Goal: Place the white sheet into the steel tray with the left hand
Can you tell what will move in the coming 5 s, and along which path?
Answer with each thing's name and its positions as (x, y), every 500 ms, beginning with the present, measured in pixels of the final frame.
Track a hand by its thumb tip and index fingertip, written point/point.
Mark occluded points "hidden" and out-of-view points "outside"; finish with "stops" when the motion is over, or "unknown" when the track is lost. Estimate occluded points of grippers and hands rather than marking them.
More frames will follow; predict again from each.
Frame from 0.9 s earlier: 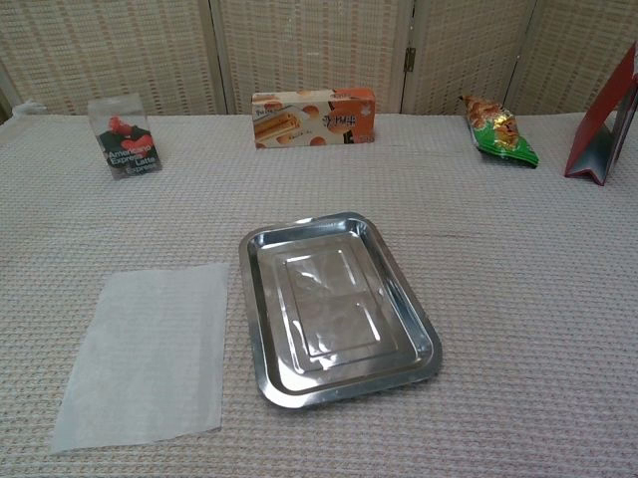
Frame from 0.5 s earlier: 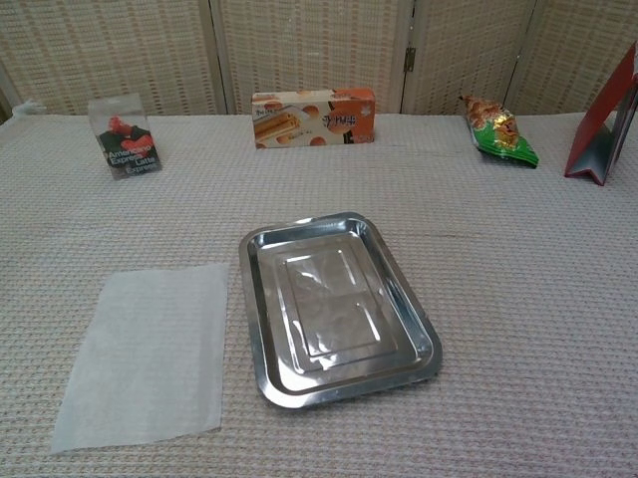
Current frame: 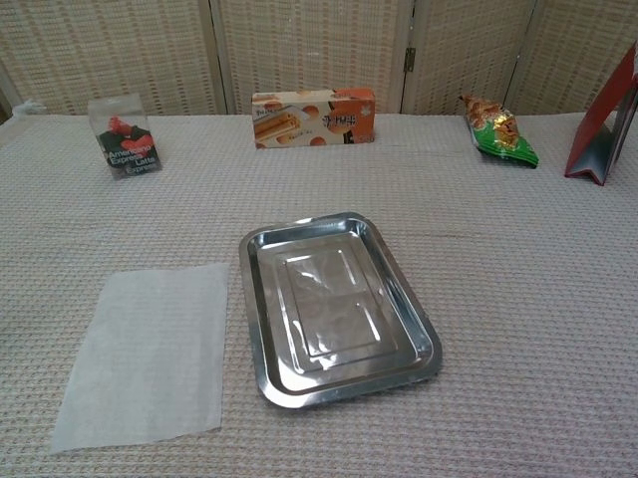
white paper sheet: (153, 355) (153, 355) (153, 355) (153, 355) (153, 355) (153, 355) (153, 350) (149, 334) (134, 275) (162, 250) (260, 290)
left robot hand: outside outside (10, 372)/(38, 332) (39, 370)/(69, 332) (66, 367)/(95, 328) (85, 369)/(114, 331) (91, 362)/(109, 338) (86, 342)/(97, 325) (69, 280)/(83, 259) (94, 258)/(107, 237) (209, 289)/(216, 272)

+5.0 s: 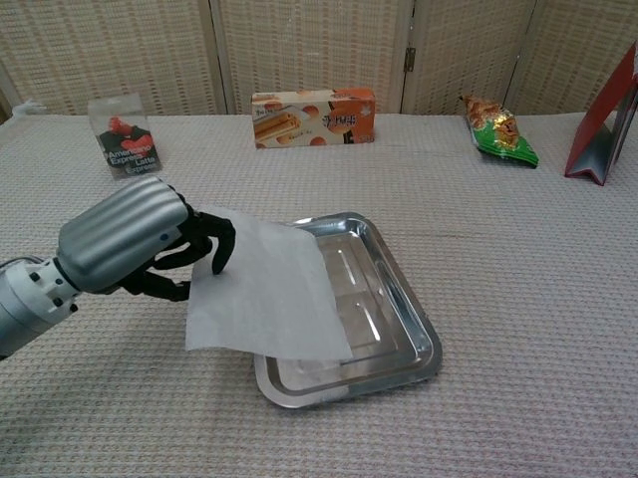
white paper sheet: (260, 290) (288, 294) (314, 300) (328, 307) (329, 308) (329, 308) (332, 308) (334, 308) (333, 304) (337, 295) (328, 307)
left robot hand: (209, 289)/(216, 272) (240, 298)/(243, 284) (266, 308)/(266, 294) (277, 315)/(279, 301) (281, 318)/(327, 249) (281, 323)/(347, 238) (282, 327)/(359, 245) (282, 327)/(371, 250) (281, 324)/(379, 253) (282, 306)/(384, 242) (249, 292)/(357, 237)

